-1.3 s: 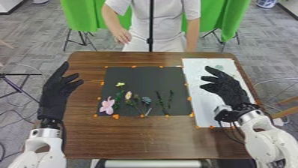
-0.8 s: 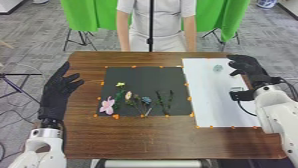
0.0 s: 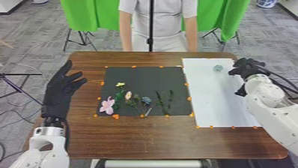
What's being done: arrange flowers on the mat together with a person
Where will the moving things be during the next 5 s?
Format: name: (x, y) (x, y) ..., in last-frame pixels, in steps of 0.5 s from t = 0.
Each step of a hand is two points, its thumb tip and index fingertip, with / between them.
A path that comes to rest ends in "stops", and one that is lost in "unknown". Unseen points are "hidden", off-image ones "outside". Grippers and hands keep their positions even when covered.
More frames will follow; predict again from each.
white flower head: (235, 77) hidden hidden hidden hidden hidden (164, 89) (163, 91) (164, 87) (163, 89) (162, 91)
left black-gloved robot hand: (87, 80)/(70, 61) (88, 78)/(72, 58) (89, 76)/(74, 56) (90, 76)/(74, 56) (89, 77)/(73, 56) (89, 78)/(72, 58) (88, 79)/(71, 59) stops
right black-gloved robot hand: (229, 73)/(234, 65) (228, 75)/(234, 68) (227, 77)/(233, 70) (228, 74)/(232, 68) (215, 76)/(216, 70) (192, 83)/(192, 76) (169, 90)/(167, 82) (164, 92)/(160, 85) (164, 91)/(162, 81) (165, 88)/(161, 79) (165, 84)/(161, 75)

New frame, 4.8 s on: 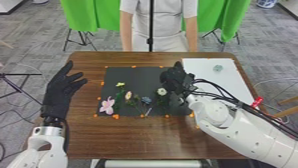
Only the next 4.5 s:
pale teal flower head: (218, 68) (218, 68) (218, 68) (218, 68) (218, 68) (218, 68) (218, 68) (178, 96) stops
left black-gloved robot hand: (87, 81)/(71, 61) (87, 81)/(71, 61) (84, 81)/(69, 62) (83, 88)/(68, 69) (84, 88)/(69, 68) stops
right black-gloved robot hand: (165, 87)/(161, 79) (163, 80)/(161, 70) (189, 77)/(183, 61) (184, 93)/(189, 73) (188, 95)/(194, 76) stops
human hand on the left: outside outside outside outside outside (203, 52)/(205, 56) (204, 76)/(204, 82) (188, 85)/(186, 93) (169, 63)/(167, 70) (149, 41)/(149, 48)

